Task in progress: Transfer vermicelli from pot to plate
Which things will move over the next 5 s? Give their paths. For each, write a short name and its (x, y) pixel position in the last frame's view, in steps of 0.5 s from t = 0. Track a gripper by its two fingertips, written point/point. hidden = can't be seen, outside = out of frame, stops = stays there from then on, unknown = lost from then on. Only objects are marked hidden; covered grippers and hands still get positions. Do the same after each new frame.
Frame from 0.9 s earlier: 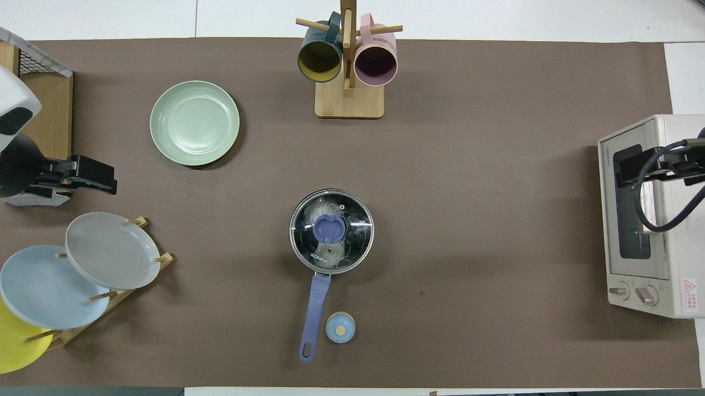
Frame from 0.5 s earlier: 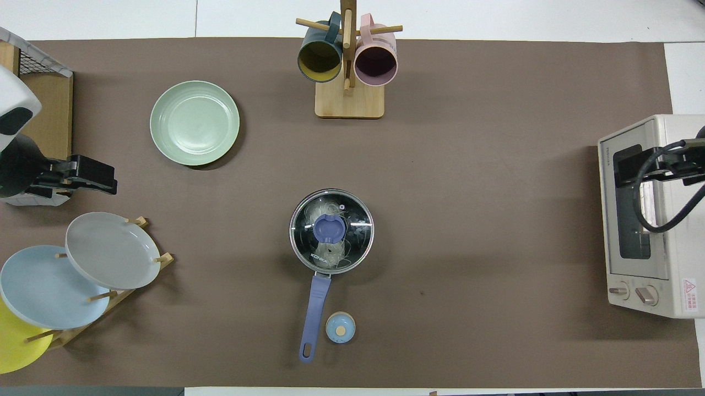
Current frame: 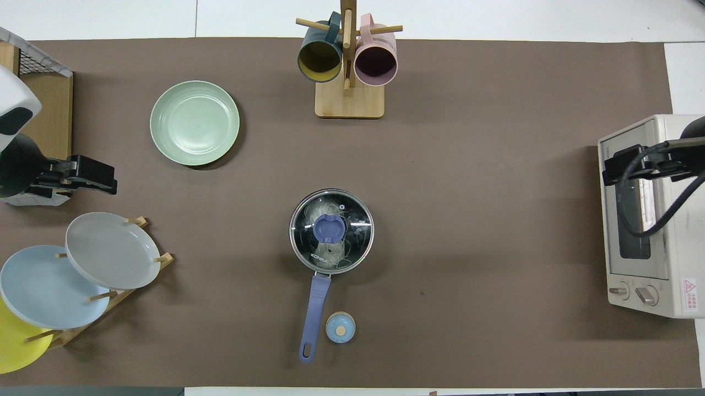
glass lid with blue knob: (332, 230) (332, 230) (332, 230) (332, 230) hidden hidden (332, 230) (332, 230) (333, 229) (348, 212) (413, 174)
robot's left gripper: (109, 186)/(48, 189) (109, 186)/(48, 189) (109, 186)/(48, 189) (109, 186)/(48, 189) (109, 186)/(48, 189) (109, 186)/(48, 189) (109, 186)/(48, 189) (109, 186)/(48, 189) (109, 186)/(48, 189) (109, 186)/(48, 189) (156, 186)/(96, 190)
robot's right gripper: (669, 173)/(606, 178) (575, 178)/(514, 183) (454, 190)/(399, 188) (401, 204)/(349, 205) (355, 226)/(305, 227) (354, 224)/(308, 227) (354, 230)/(313, 233) (347, 233)/(313, 236) (346, 232)/(316, 235) (348, 221)/(316, 223) (432, 165)/(401, 170)

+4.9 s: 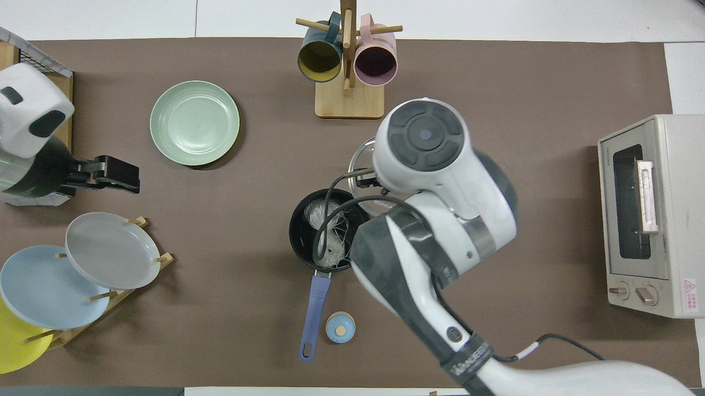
glass lid with blue knob: (393, 179) (482, 156) (509, 172) (516, 181) stops
white vermicelli bundle: (327, 233) (327, 233) (327, 233) (327, 233) hidden (327, 233) (317, 224) (225, 170) (181, 135) (189, 130) (194, 129)
robot's left gripper: (133, 185)/(72, 188) (270, 205)/(218, 212) (339, 217)/(295, 222) (343, 231)/(301, 235) (349, 237)/(310, 240) (336, 237)/(325, 238) (323, 227)/(316, 228) (231, 172)/(223, 174) (170, 134)/(163, 135) (187, 131)/(181, 132) (191, 129)/(181, 130)
robot's right gripper: (413, 174)/(381, 179) (508, 149)/(478, 156) (536, 171)/(509, 175) (537, 180)/(510, 184) (564, 165)/(520, 171) (628, 160)/(570, 167) (656, 169)/(595, 174) (657, 166)/(596, 171) (663, 165)/(601, 170) (670, 167)/(608, 171) (670, 171)/(609, 175)

